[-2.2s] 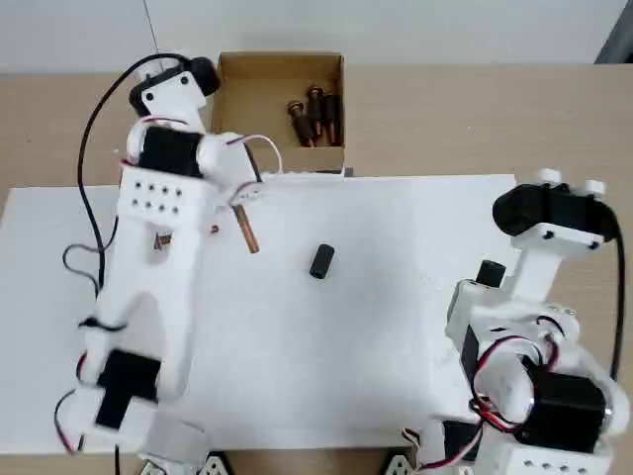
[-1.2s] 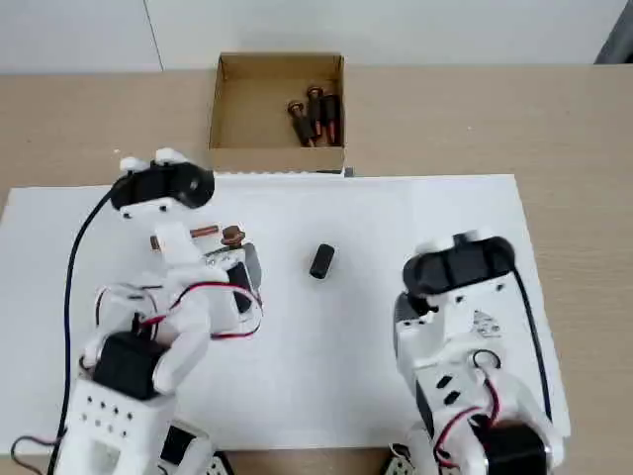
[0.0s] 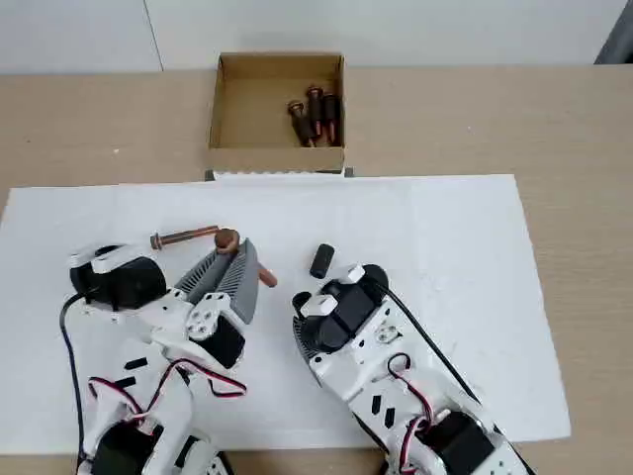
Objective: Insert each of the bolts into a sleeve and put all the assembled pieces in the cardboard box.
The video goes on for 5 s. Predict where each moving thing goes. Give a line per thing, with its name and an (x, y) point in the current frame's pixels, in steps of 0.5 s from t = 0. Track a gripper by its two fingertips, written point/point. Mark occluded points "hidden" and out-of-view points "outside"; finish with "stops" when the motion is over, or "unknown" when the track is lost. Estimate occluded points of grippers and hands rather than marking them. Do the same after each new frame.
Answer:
copper bolt: (247, 259) (277, 272) (279, 274) (286, 285) (299, 305) (307, 312) (314, 315) (318, 315) hidden hidden hidden
black sleeve: (307, 308) (305, 305) (305, 304) (306, 305) (307, 308) (306, 311) (311, 312) (316, 313) hidden (334, 211) (303, 145)
left gripper: (221, 247)/(247, 238) (248, 254)/(277, 247) (251, 254)/(280, 248) (259, 265)/(288, 260) (274, 284)/(302, 284) (271, 283)/(311, 292) (232, 262)/(270, 273) (182, 258)/(193, 259) (169, 276)/(179, 276) stops
right gripper: (295, 317)/(318, 302) (293, 315)/(315, 299) (293, 314)/(316, 298) (295, 314)/(317, 297) (296, 316)/(318, 300) (296, 318)/(317, 303) (300, 320)/(322, 304) (318, 311)/(341, 296) (340, 288)/(364, 276) (331, 240)/(354, 229) (293, 155)/(315, 145)

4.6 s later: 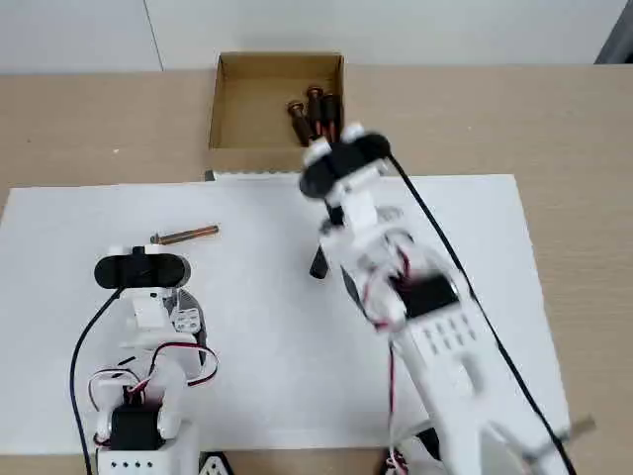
black sleeve: (334, 211) (295, 129) (276, 100) hidden hidden hidden hidden (289, 132) stops
right gripper: (323, 223)/(346, 212) (286, 138)/(307, 129) (268, 109)/(288, 101) (271, 119)/(292, 111) (275, 129)/(296, 122) (279, 126)/(306, 119) (293, 120)/(322, 114) (311, 138)/(340, 134) (315, 201)/(348, 199) (310, 244)/(341, 244) (303, 251)/(336, 254)

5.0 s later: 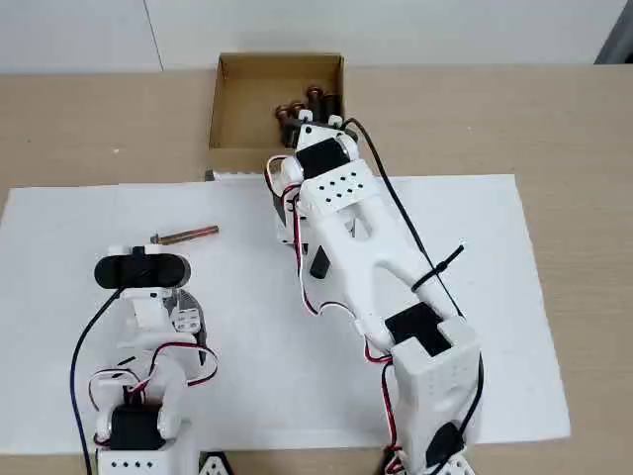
black sleeve: (322, 261) (322, 261) (322, 261) (322, 259) hidden hidden hidden (429, 295) (446, 295) (453, 295) (453, 295)
left gripper: (169, 276)/(179, 276) (169, 276)/(179, 276) (169, 276)/(179, 276) (169, 276)/(179, 276) (169, 276)/(179, 276) (169, 276)/(179, 276) (163, 270)/(173, 270) (143, 243)/(154, 242) (137, 219)/(152, 211) (145, 218)/(161, 205) (164, 233)/(178, 214)
right gripper: (303, 251)/(336, 254) (304, 260)/(335, 264) (307, 265)/(335, 269) (309, 263)/(333, 268) (314, 229)/(336, 231) (371, 241)/(394, 248) (415, 292)/(437, 302) (417, 295)/(439, 305) (434, 294)/(455, 306) (441, 294)/(462, 306) (441, 294)/(462, 306)

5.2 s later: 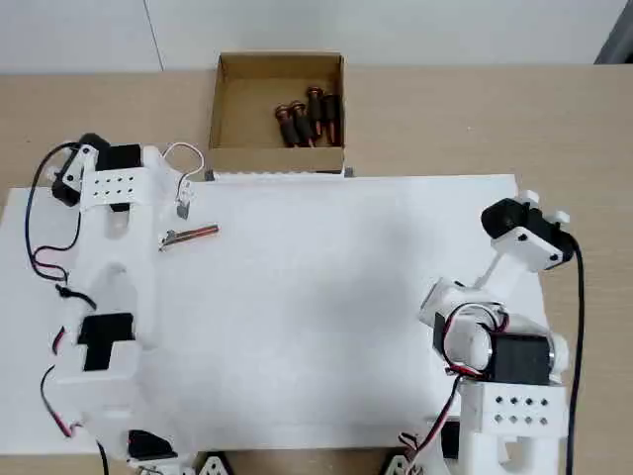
copper bolt: (184, 237) (184, 237) (184, 237) (184, 237) (184, 234) (183, 231) (178, 230) (180, 238) (182, 244) (184, 251) (181, 260)
left gripper: (171, 238)/(185, 218) (168, 242)/(179, 223) (174, 235)/(188, 217) (181, 227)/(198, 211) (180, 243)/(195, 226) (177, 260)/(190, 246) (171, 249)/(184, 235) (169, 246)/(183, 229) (168, 253)/(181, 238) (171, 263)/(184, 247) (171, 266)/(181, 255)

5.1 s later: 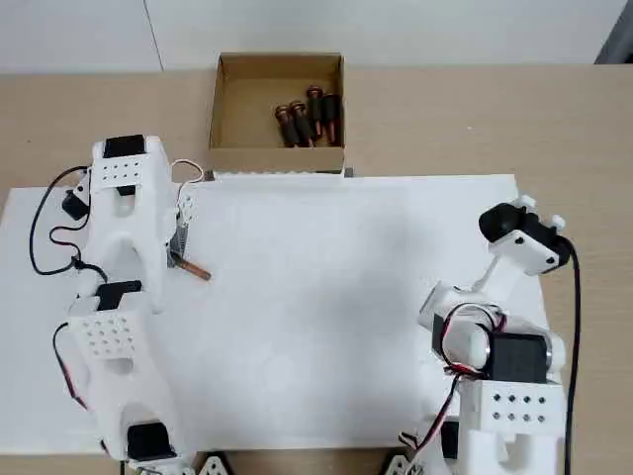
copper bolt: (181, 262) (177, 231) (184, 189) (187, 225) (186, 254) (212, 265) (245, 272) (267, 278) (271, 282) (279, 293) (291, 309)
black sleeve: hidden hidden (465, 277) (458, 288) (396, 289) (358, 296) (326, 304) (305, 308) (301, 308) (298, 311) (297, 312)
left gripper: (171, 266)/(181, 256) (168, 234)/(179, 225) (174, 186)/(187, 178) (175, 207)/(190, 202) (171, 239)/(193, 234) (194, 252)/(218, 247) (223, 260)/(247, 255) (244, 267)/(268, 261) (247, 269)/(272, 263) (255, 282)/(279, 277) (266, 294)/(292, 295)
right gripper: (440, 297)/(461, 309) (442, 292)/(463, 304) (452, 278)/(474, 287) (442, 292)/(468, 296) (381, 290)/(408, 284) (345, 299)/(370, 289) (314, 311)/(337, 297) (295, 317)/(316, 301) (290, 318)/(312, 301) (287, 321)/(309, 304) (286, 322)/(308, 305)

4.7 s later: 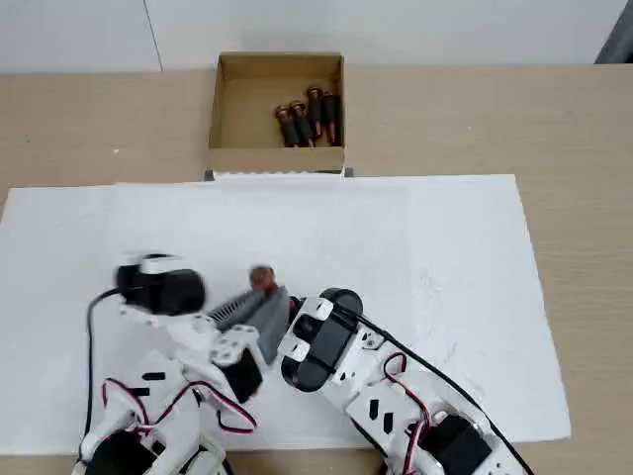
copper bolt: (284, 301) (295, 314) (305, 324) (322, 313) (359, 291) hidden hidden hidden hidden (233, 96) (233, 96)
black sleeve: (298, 312) (296, 313) (300, 317) (319, 307) (357, 286) hidden (294, 130) hidden hidden (238, 96) (240, 97)
left gripper: (260, 290)/(284, 286) (269, 297)/(297, 301) (272, 293)/(306, 309) (223, 268)/(236, 273) (182, 279)/(191, 279) (174, 284)/(183, 284) stops
right gripper: (287, 322)/(309, 305) (286, 322)/(308, 306) (288, 324)/(310, 307) (307, 315)/(329, 299) (342, 289)/(367, 279) (336, 249)/(361, 238) (293, 160)/(316, 149) (255, 111)/(272, 96) (238, 108)/(248, 89) (237, 107)/(260, 83) (253, 93)/(277, 71)

